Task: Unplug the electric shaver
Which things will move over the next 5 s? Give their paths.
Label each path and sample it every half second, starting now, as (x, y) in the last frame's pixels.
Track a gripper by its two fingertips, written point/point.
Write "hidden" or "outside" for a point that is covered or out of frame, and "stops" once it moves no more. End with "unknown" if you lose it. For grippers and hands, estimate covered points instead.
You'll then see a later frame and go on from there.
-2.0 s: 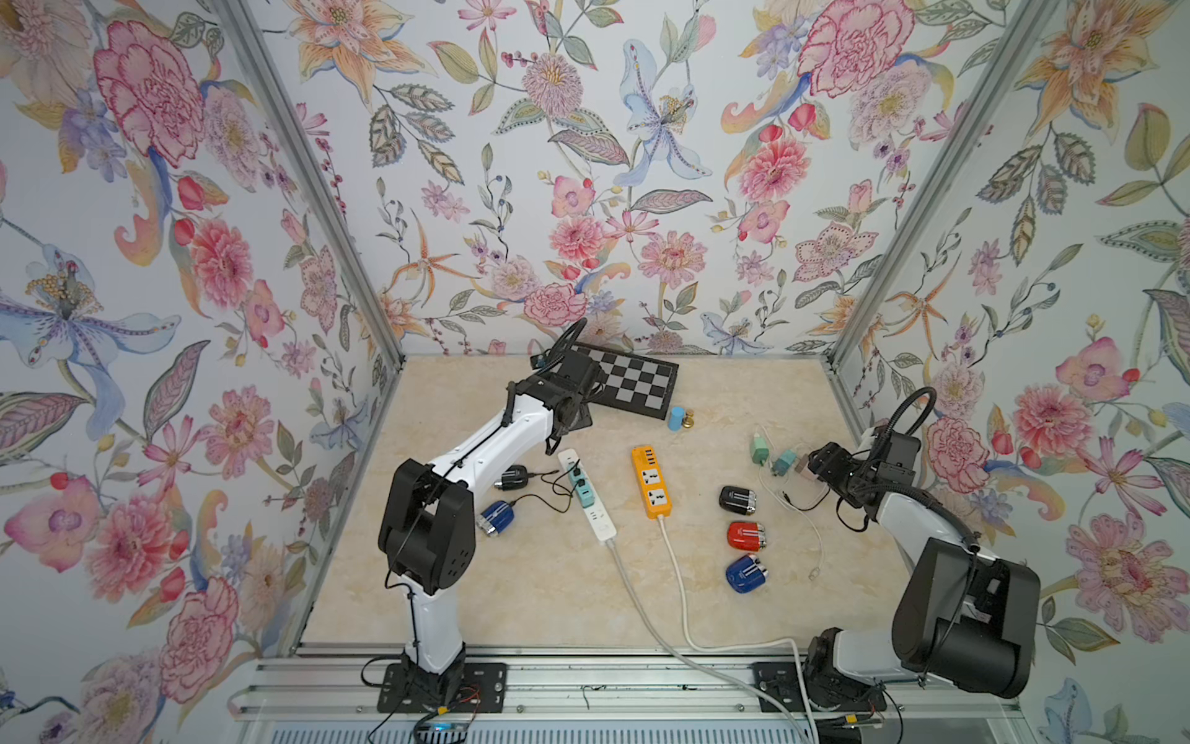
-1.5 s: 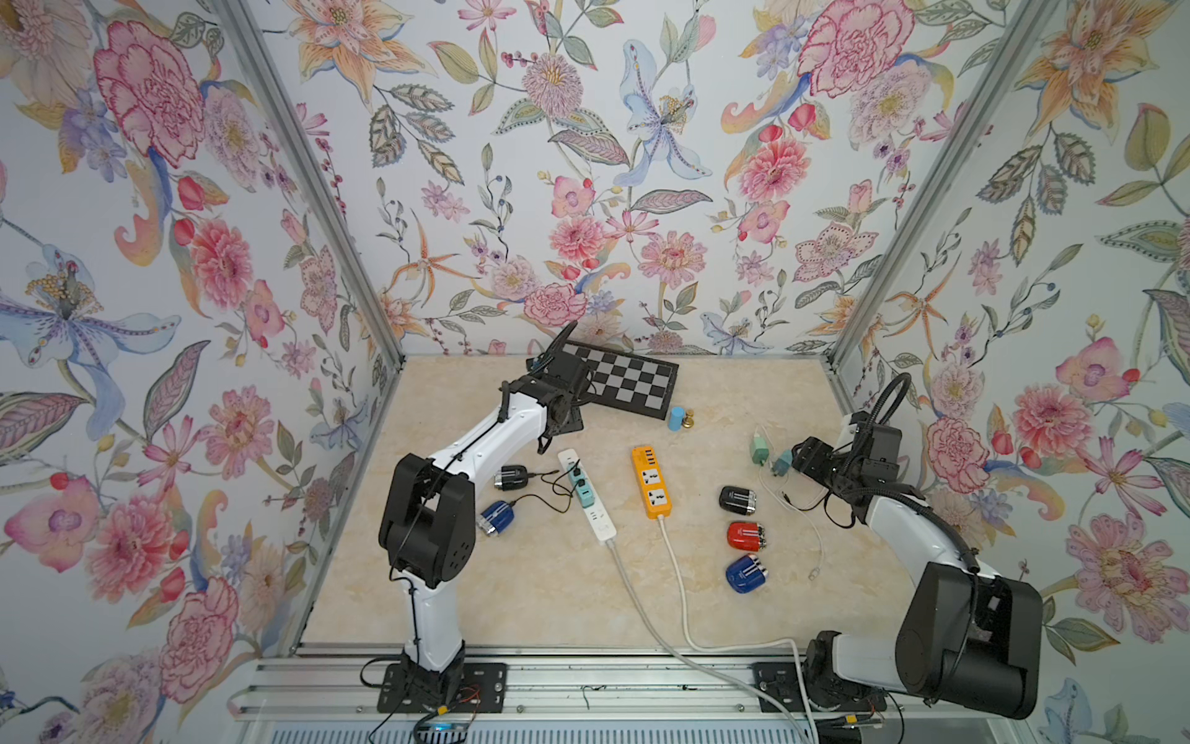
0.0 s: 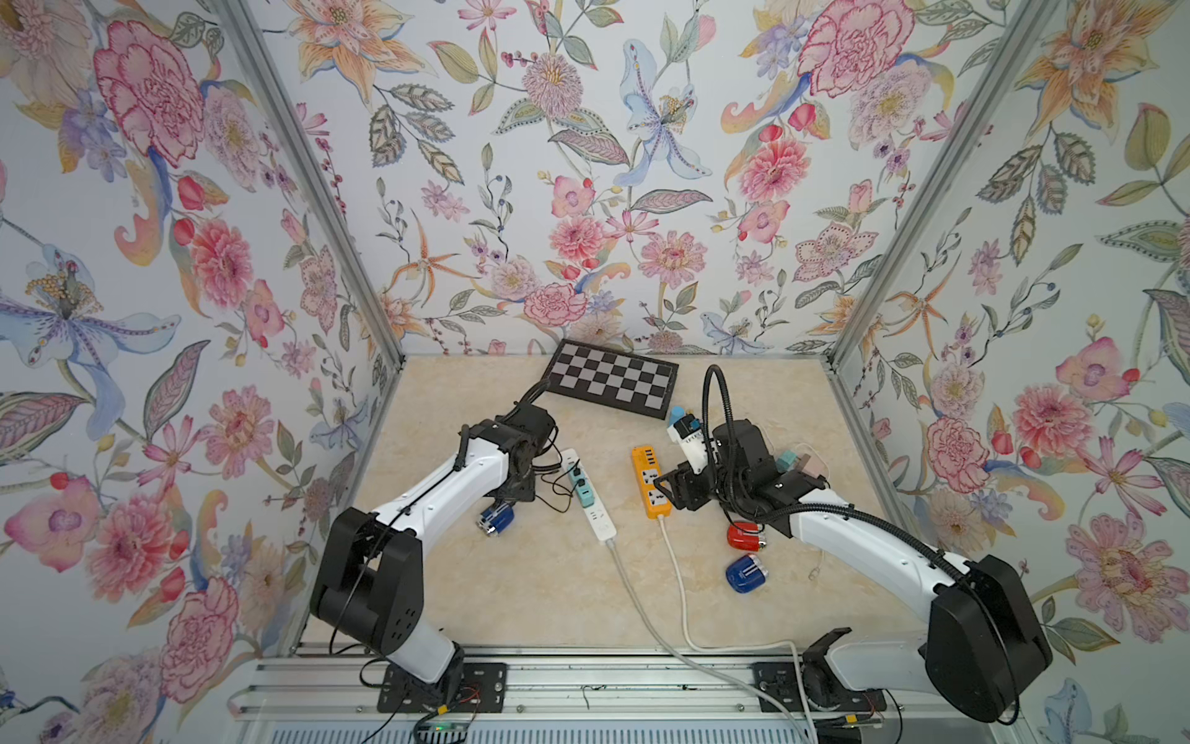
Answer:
blue electric shaver: (495, 517) (495, 517) (495, 517) (498, 523) (504, 526) (506, 526) (536, 513) (567, 500) hidden hidden hidden
black charging cable: (547, 500) (547, 500) (547, 500) (548, 497) (550, 495) (550, 493) (569, 483) (588, 472) (582, 519) (588, 536) (596, 539)
robot's left gripper: (470, 488)/(513, 491) (470, 498)/(515, 506) (481, 515)/(524, 525) (489, 531)/(527, 538) (493, 527)/(524, 532) (496, 527)/(523, 532) (535, 503)/(562, 512) (550, 498)/(578, 510) (543, 541)/(572, 552) (537, 551)/(567, 564) (546, 548)/(576, 562)
robot's right gripper: (655, 483)/(678, 469) (661, 479)/(684, 464) (666, 476)/(689, 461) (667, 478)/(690, 463) (668, 479)/(692, 464) (665, 477)/(689, 464) (640, 499)/(659, 494) (603, 505)/(618, 506) (593, 499)/(604, 502) (583, 520)/(593, 525) (571, 527)/(580, 530)

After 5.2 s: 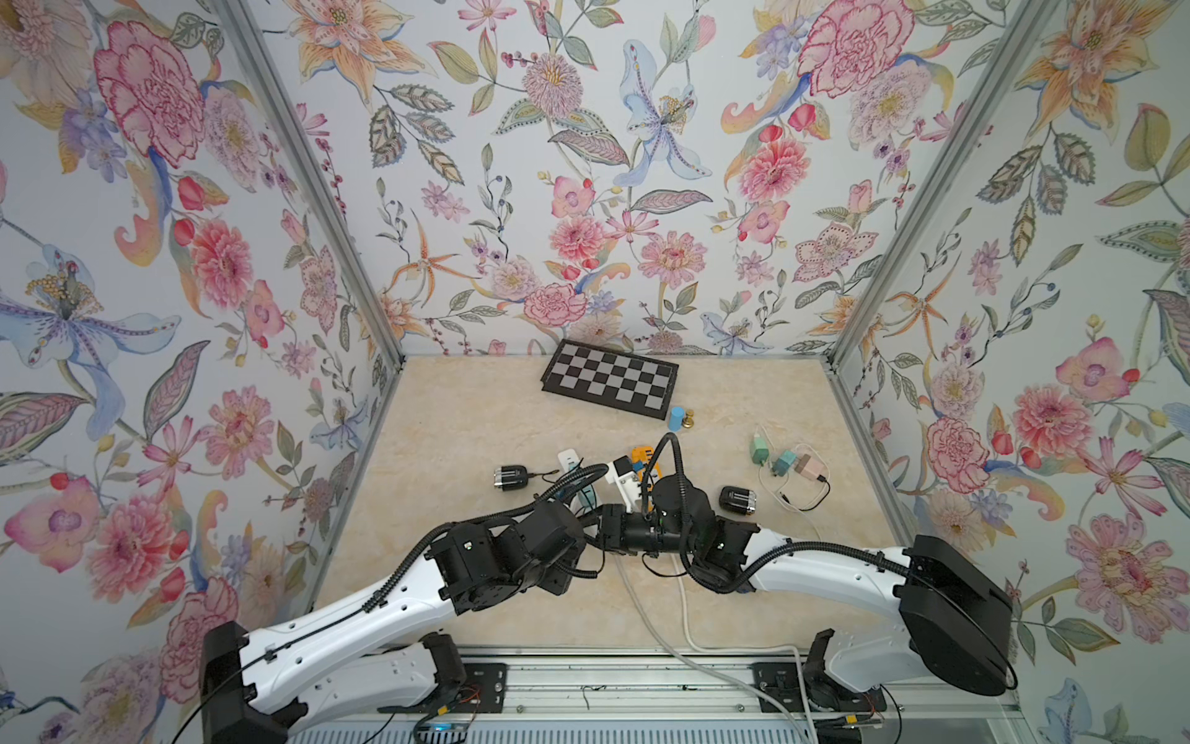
robot's left gripper: (547, 546)/(576, 560) (548, 545)/(578, 558) (550, 544)/(580, 554) (550, 544)/(580, 554) (553, 546)/(584, 555) (549, 551)/(580, 560) (549, 561)/(579, 572) (535, 564)/(566, 571) (538, 564)/(569, 570) (583, 539)/(612, 553) (666, 544)/(688, 567)
robot's right gripper: (565, 526)/(574, 530) (563, 522)/(569, 524) (562, 519)/(567, 521) (564, 519)/(565, 519) (569, 517)/(570, 518) (565, 517)/(567, 517) (572, 497)/(573, 497) (575, 521)/(577, 521) (570, 552)/(582, 545) (632, 494)/(647, 492) (778, 449)/(796, 461)

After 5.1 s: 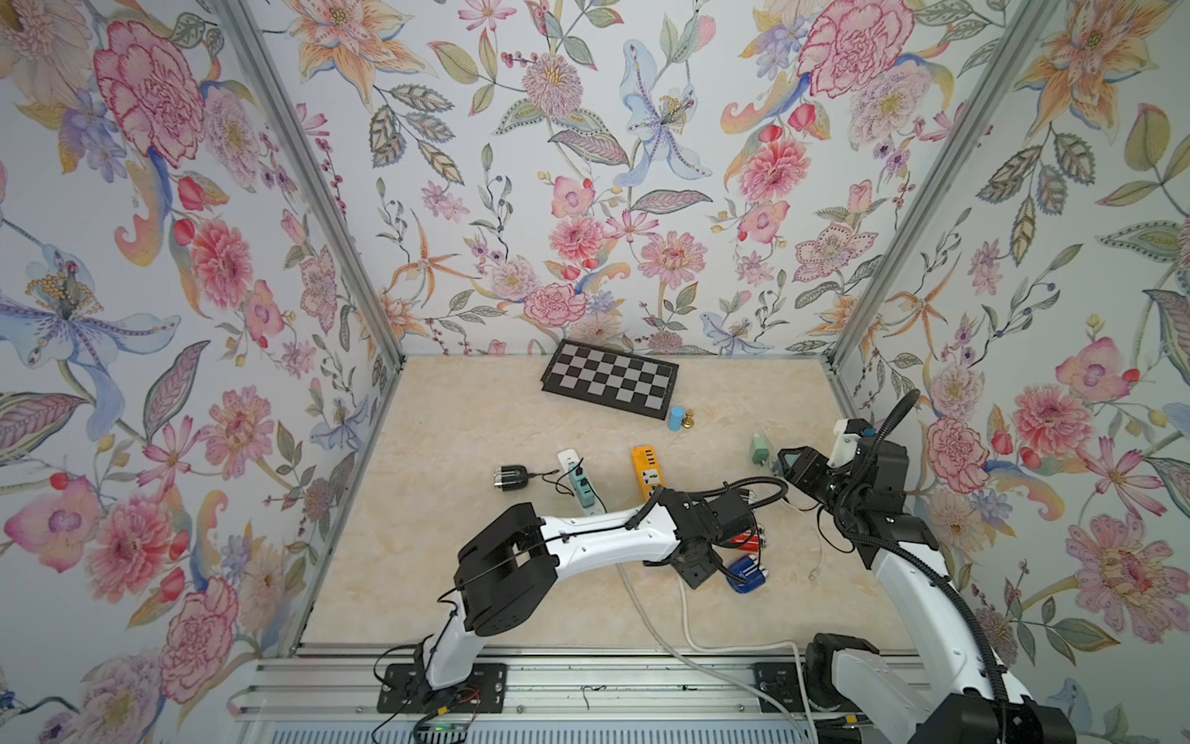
robot's left gripper: (680, 549)/(701, 573) (699, 571)/(722, 594) (699, 587)/(717, 614) (710, 564)/(725, 591) (704, 557)/(718, 585) (703, 552)/(720, 588) (706, 516)/(728, 553) (575, 413)/(613, 420) (538, 419)/(569, 409) (547, 443)/(574, 427) (551, 469)/(576, 453)
robot's right gripper: (781, 452)/(800, 465) (783, 448)/(802, 461) (804, 445)/(823, 459) (807, 445)/(827, 459) (810, 446)/(830, 460) (807, 449)/(828, 465) (795, 438)/(817, 450) (671, 469)/(695, 461) (591, 500)/(612, 484) (576, 501)/(594, 487) (574, 497)/(590, 485)

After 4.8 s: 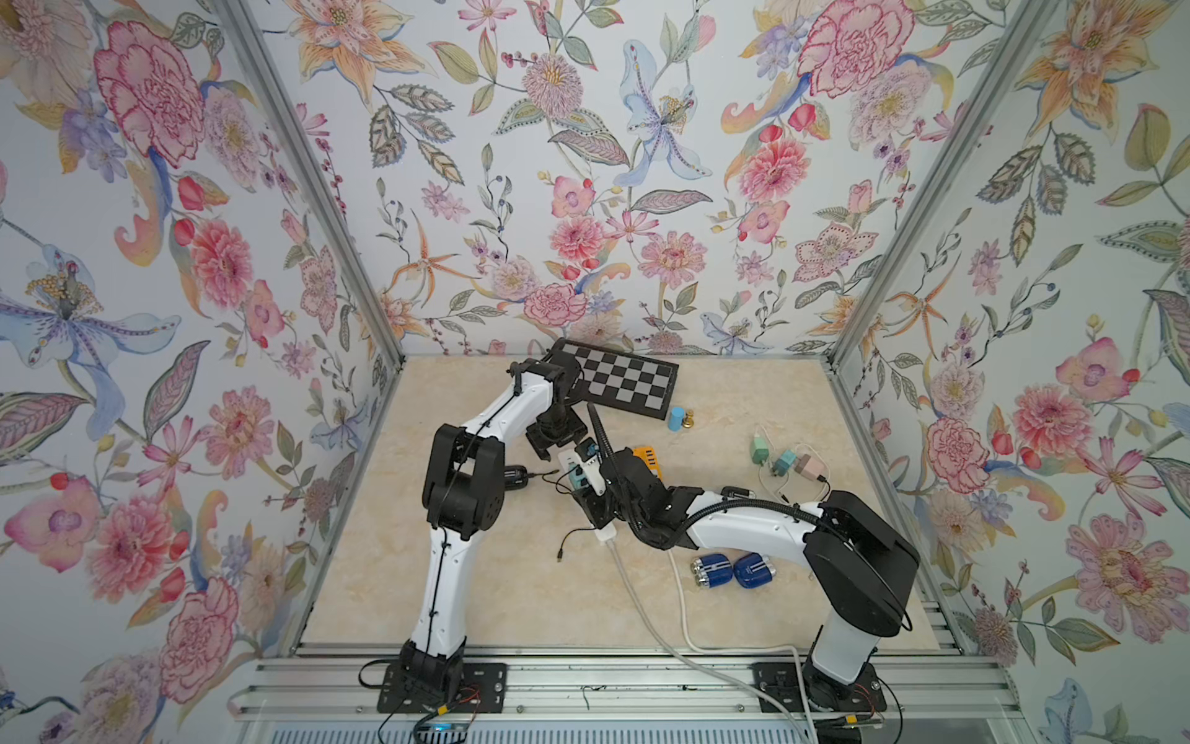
robot's left gripper: (550, 458)/(575, 442) (558, 469)/(578, 455) (561, 468)/(576, 458) stops

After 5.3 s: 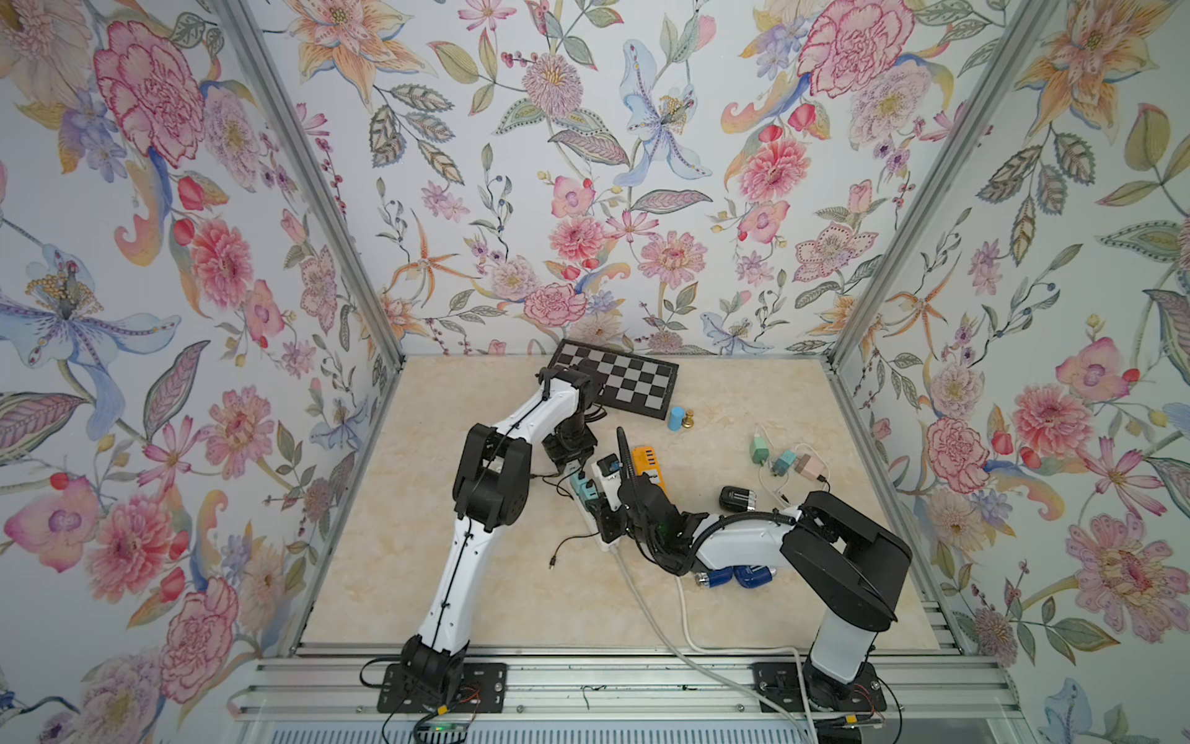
teal charger plug: (589, 495) (588, 496) (586, 498) (565, 497) (589, 482) (643, 484) (694, 452) (727, 440) stops
black charging cable: (573, 536) (573, 536) (573, 537) (560, 541) (589, 526) (636, 525) (689, 486) (723, 466) (714, 465) stops
robot's left gripper: (563, 472)/(579, 466) (564, 475)/(581, 469) (566, 472)/(582, 466) (568, 471)/(585, 465) (570, 467)/(586, 461) (563, 458)/(589, 449) (547, 429)/(581, 418) (523, 404)/(566, 392) (521, 409)/(564, 400) stops
robot's right gripper: (585, 504)/(595, 498) (582, 509)/(591, 501) (589, 502)/(598, 497) (562, 506)/(572, 497) (587, 494)/(596, 487) (642, 490)/(652, 485) (717, 457)/(726, 459) (729, 435)/(737, 440) stops

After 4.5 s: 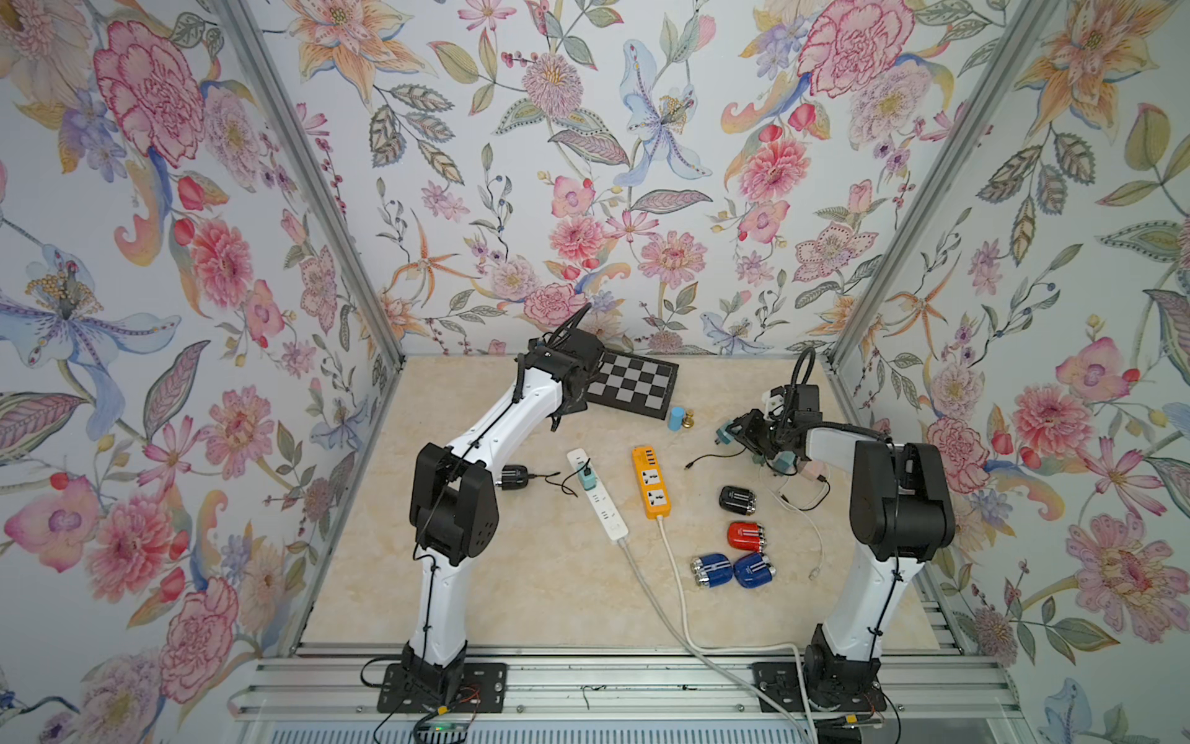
robot's left gripper: (519, 411)/(562, 401) (520, 410)/(563, 401) (520, 410)/(563, 402) (518, 414)/(562, 406) (516, 419)/(561, 411) (478, 469)/(522, 452) (482, 500)/(519, 470) (498, 508)/(522, 471) (506, 506)/(524, 468) (506, 504)/(521, 470) (496, 504)/(512, 465)
robot's right gripper: (727, 429)/(734, 435) (726, 433)/(739, 443) (731, 427)/(749, 439) (737, 415)/(758, 427) (734, 415)/(757, 423) (680, 431)/(703, 424) (649, 471)/(670, 458) (642, 475)/(661, 460) (642, 479)/(661, 466) stops

